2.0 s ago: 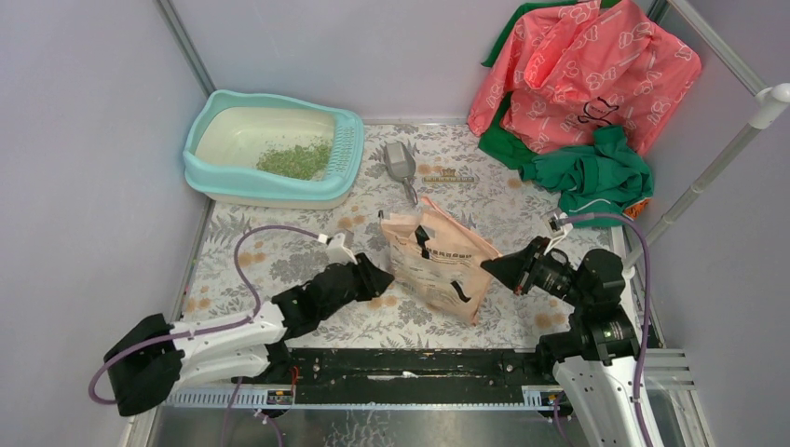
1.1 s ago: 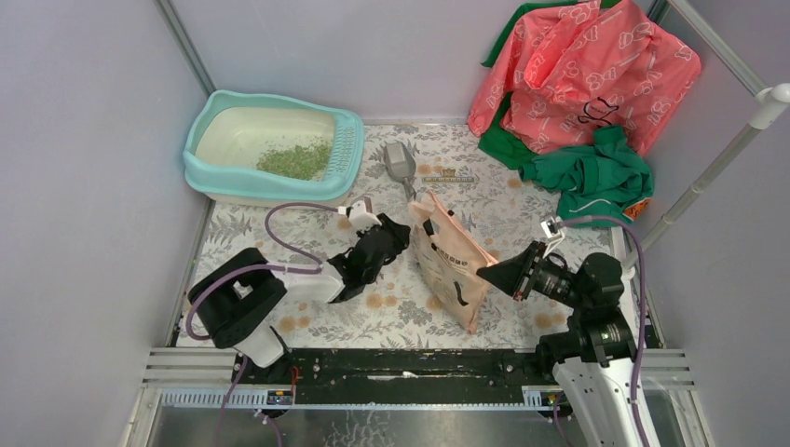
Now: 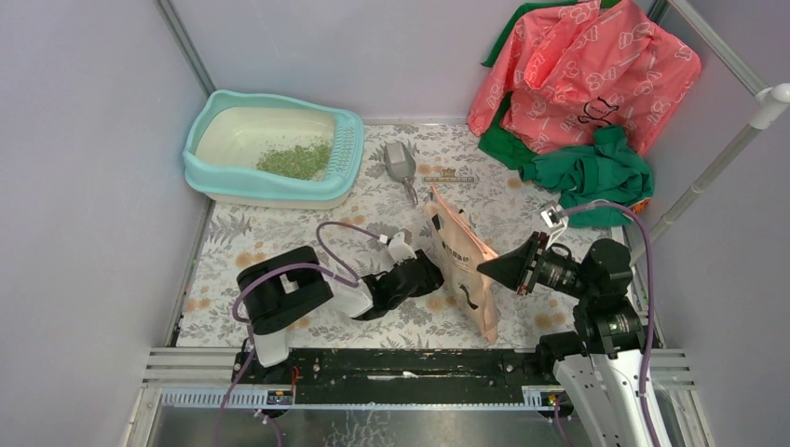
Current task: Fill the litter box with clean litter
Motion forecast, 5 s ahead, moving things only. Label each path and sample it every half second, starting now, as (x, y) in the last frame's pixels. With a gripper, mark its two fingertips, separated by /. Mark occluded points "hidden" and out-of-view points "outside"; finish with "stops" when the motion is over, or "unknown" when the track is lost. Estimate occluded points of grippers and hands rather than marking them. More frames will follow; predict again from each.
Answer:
peach cat litter bag: (464, 263) (474, 251) (462, 250) (447, 249) (443, 250) (442, 252) (443, 252) (429, 254) (422, 256) (433, 257) (430, 261)
robot's left gripper: (439, 275)/(445, 273) (451, 245)/(457, 242) (441, 243)/(446, 240) (437, 242)/(442, 238) (439, 232)/(443, 228) (450, 242)/(453, 239) (433, 251)/(436, 247) (424, 268)/(427, 264) (414, 269)/(416, 265) (398, 265)/(402, 262) (382, 271)/(388, 269)
robot's right gripper: (478, 265)/(478, 265) (474, 258)/(474, 258) (455, 250)/(457, 249) (473, 217)/(484, 216) (483, 231)/(487, 232) (452, 229)/(454, 230) (465, 233)/(473, 234) (450, 258)/(455, 259) (430, 251)/(437, 252) (427, 233)/(435, 234) (408, 249)/(414, 250)

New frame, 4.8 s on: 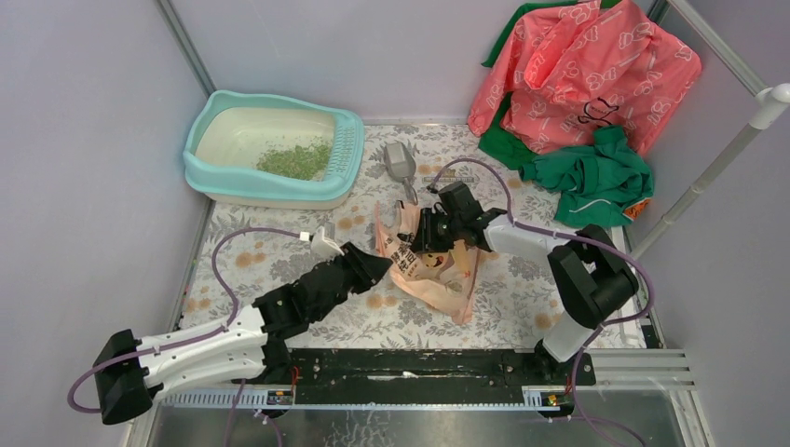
robot's left gripper: (387, 264)/(392, 262) (395, 267)/(402, 265) (408, 276)/(415, 275) (393, 265)/(400, 263) (379, 280)/(386, 278) (376, 282)/(382, 280) (373, 283)/(380, 281) (373, 283)/(380, 281) (374, 284)/(381, 282) (375, 287)/(382, 284) (372, 291)/(378, 289)
robot's right gripper: (411, 250)/(418, 251) (400, 240)/(408, 240) (408, 228)/(420, 227) (433, 204)/(440, 204) (424, 209)/(431, 208) (409, 218)/(415, 217) (399, 223)/(405, 222) (393, 241)/(398, 238) (380, 244)/(387, 241) (373, 237)/(379, 234) (383, 220)/(386, 218)

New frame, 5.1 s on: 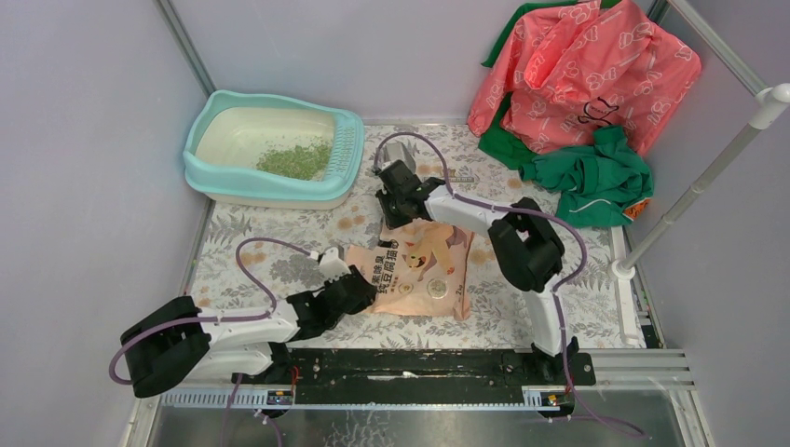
robot's left gripper: (370, 292)/(376, 290) (367, 294)/(374, 291) (366, 295)/(372, 292) (367, 298)/(374, 296) (364, 299)/(375, 296) (347, 260)/(360, 255) (363, 242)/(375, 239) (392, 217)/(403, 216) (404, 224)/(414, 224) (399, 226)/(409, 225) (380, 223)/(389, 222)
robot's right gripper: (388, 225)/(392, 224) (384, 225)/(387, 224) (379, 225)/(383, 224) (394, 243)/(409, 237) (426, 257)/(448, 250) (450, 257)/(459, 256) (461, 262)/(470, 261) (467, 258)/(477, 258) (458, 241)/(470, 240) (447, 240)/(459, 238) (425, 230)/(434, 229)

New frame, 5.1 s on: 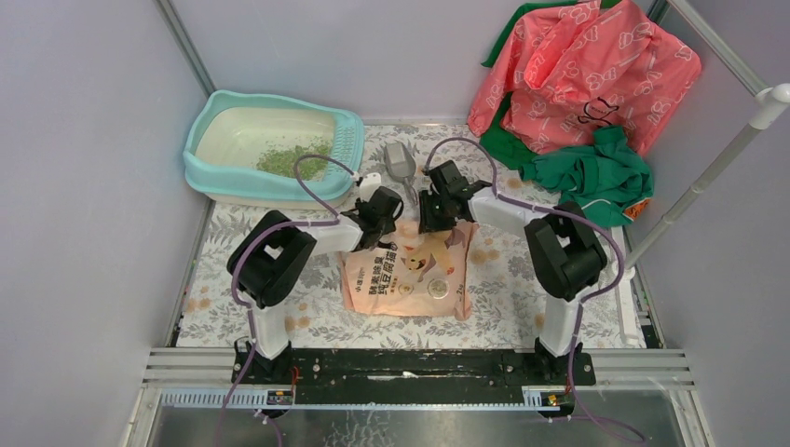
robot's left gripper: (376, 222)/(385, 219) (364, 217)/(374, 215) (361, 216)/(371, 213) (373, 242)/(385, 240) (361, 231)/(372, 228) (356, 227)/(368, 224) (354, 227)/(365, 224) (351, 224)/(362, 220) (351, 224)/(363, 220) (381, 229)/(393, 226) (389, 233)/(401, 231)
robot's right gripper: (421, 231)/(429, 231) (404, 229)/(412, 228) (398, 223)/(413, 221) (411, 251)/(427, 247) (408, 314)/(427, 304) (407, 319)/(421, 299) (381, 323)/(393, 303) (383, 301)/(398, 286) (407, 296)/(414, 290) (441, 293)/(448, 291) (438, 289)/(459, 283)

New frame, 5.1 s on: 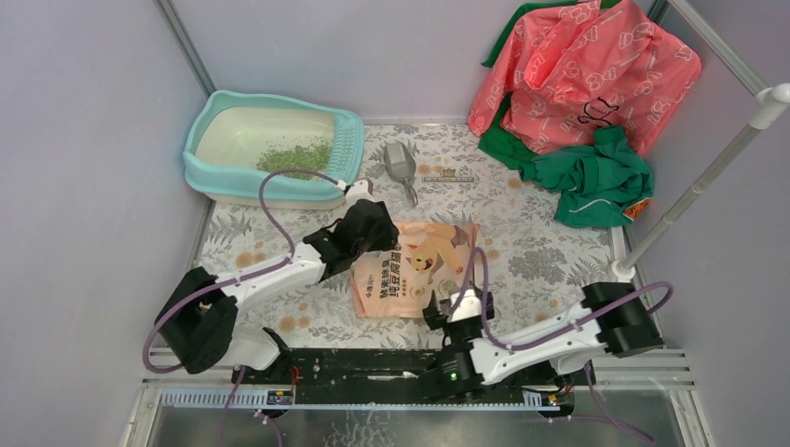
robot's left gripper: (384, 233)/(397, 230) (375, 229)/(387, 225) (367, 235)/(382, 230) (354, 246)/(368, 241) (349, 239)/(367, 232) (365, 231)/(381, 224) (373, 230)/(383, 223) (371, 231)/(379, 224) (381, 228)/(387, 222) (384, 225)/(390, 219) (389, 221)/(391, 219)
robot's right gripper: (434, 289)/(469, 279) (448, 293)/(481, 272) (415, 251)/(450, 232) (414, 246)/(447, 234) (418, 257)/(449, 246) (419, 260)/(450, 249) (421, 263)/(452, 252) stops

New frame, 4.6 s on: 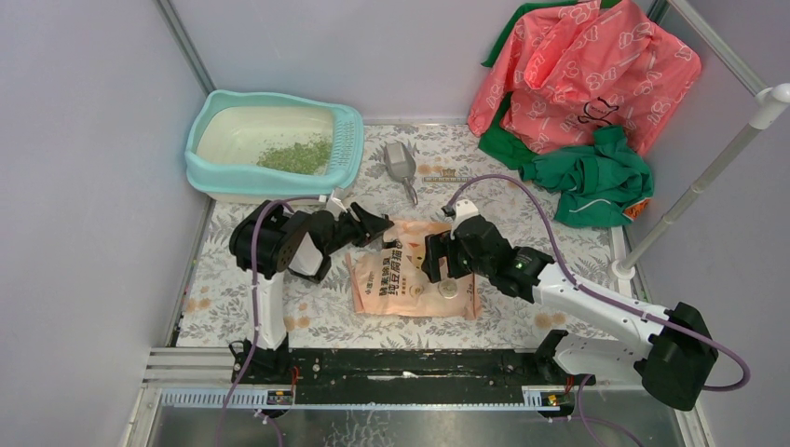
peach cat litter bag: (417, 269) (417, 269) (418, 269) (422, 267) (426, 265) (431, 262) (423, 263) (403, 260) (401, 260) (394, 258) (385, 253)
robot's left gripper: (385, 224)/(390, 218) (391, 221)/(391, 220) (391, 218)/(391, 217) (401, 217)/(401, 216) (405, 214)/(405, 214) (417, 207)/(417, 207) (411, 205)/(411, 205) (392, 198)/(392, 198) (391, 198)/(391, 198) (392, 195)/(392, 195) (403, 186)/(403, 186)
robot's right gripper: (423, 266)/(453, 255) (424, 266)/(453, 256) (428, 267)/(457, 258) (433, 259)/(462, 251) (442, 250)/(471, 245) (447, 247)/(476, 245) (449, 243)/(477, 241) (443, 252)/(470, 250) (438, 261)/(463, 260) (422, 279)/(446, 275) (406, 304)/(427, 297)

